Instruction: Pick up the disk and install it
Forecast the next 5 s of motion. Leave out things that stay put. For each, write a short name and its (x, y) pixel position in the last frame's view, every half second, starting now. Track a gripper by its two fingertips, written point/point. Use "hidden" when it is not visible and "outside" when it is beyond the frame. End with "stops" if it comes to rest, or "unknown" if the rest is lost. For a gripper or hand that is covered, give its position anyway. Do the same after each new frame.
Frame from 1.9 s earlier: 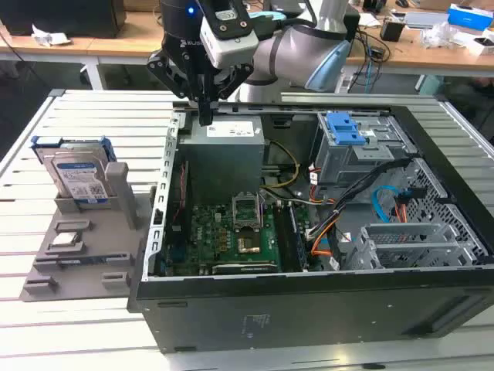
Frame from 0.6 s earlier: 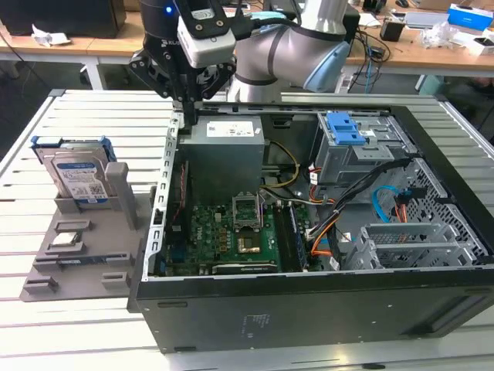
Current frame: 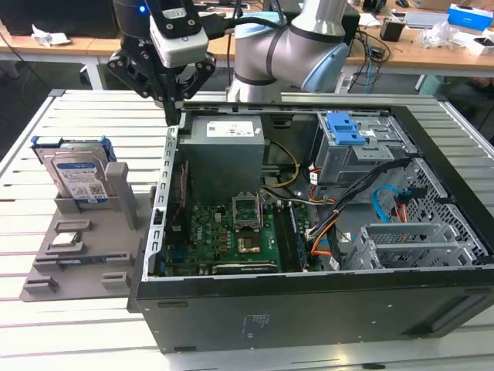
black robot gripper: (170, 124)/(176, 124) (163, 125)/(169, 124) (156, 125)/(162, 124) (149, 125)/(155, 124) (138, 125)/(145, 124) (128, 125)/(134, 124) (117, 125)/(123, 124) (106, 125)/(112, 124) (99, 125)/(105, 124) (88, 125)/(94, 124) (79, 125)/(85, 124)

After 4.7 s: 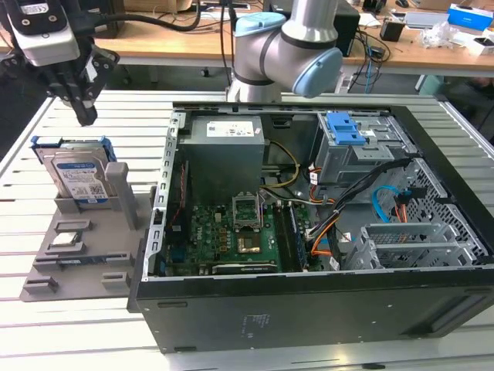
black robot gripper: (84, 125)/(90, 124) (76, 125)/(82, 124) (67, 125)/(73, 124) (56, 125)/(62, 124) (45, 125)/(51, 124) (34, 125)/(40, 124) (27, 125)/(33, 125) (22, 126)/(28, 125) (17, 126)/(24, 125) stops

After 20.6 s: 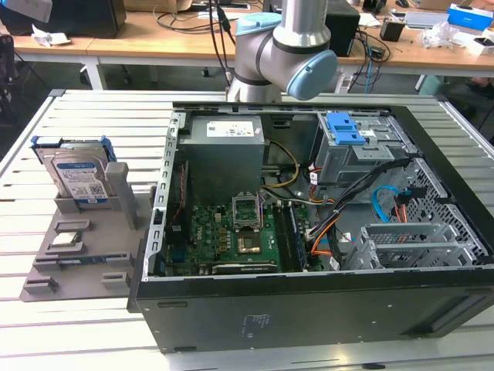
black robot gripper: (12, 124)/(15, 121) (11, 125)/(16, 121) (9, 126)/(16, 120) (4, 130)/(21, 114) (1, 132)/(24, 109) (6, 126)/(29, 103) (11, 121)/(33, 98) (14, 117)/(36, 94) (17, 118)/(37, 96) (19, 121)/(39, 99) (21, 123)/(40, 102)

